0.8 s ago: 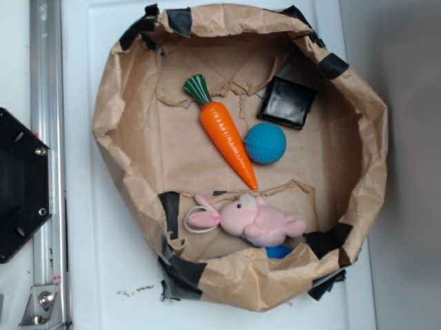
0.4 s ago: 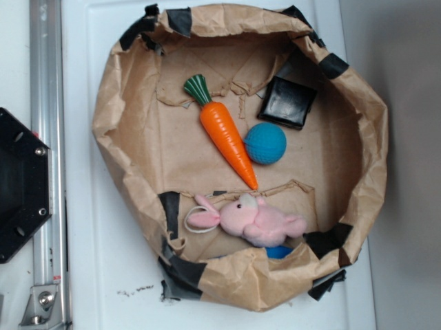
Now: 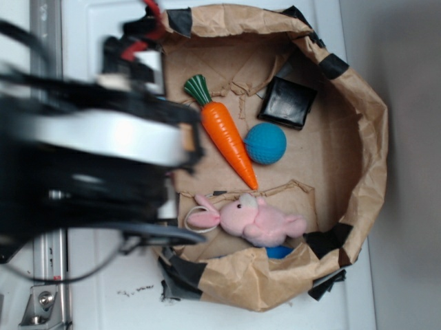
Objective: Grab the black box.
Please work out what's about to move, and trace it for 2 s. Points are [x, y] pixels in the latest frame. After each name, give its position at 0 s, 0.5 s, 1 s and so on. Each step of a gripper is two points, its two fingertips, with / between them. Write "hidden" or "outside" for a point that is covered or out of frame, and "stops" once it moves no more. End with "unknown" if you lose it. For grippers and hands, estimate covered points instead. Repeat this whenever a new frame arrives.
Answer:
blue ball: [265, 143] [271, 142] [277, 141] [277, 143] [273, 148]
black robot gripper: [168, 201]/[158, 77] [212, 174]/[210, 76] [257, 147]/[262, 75] [268, 138]/[282, 78] [258, 140]/[281, 85]

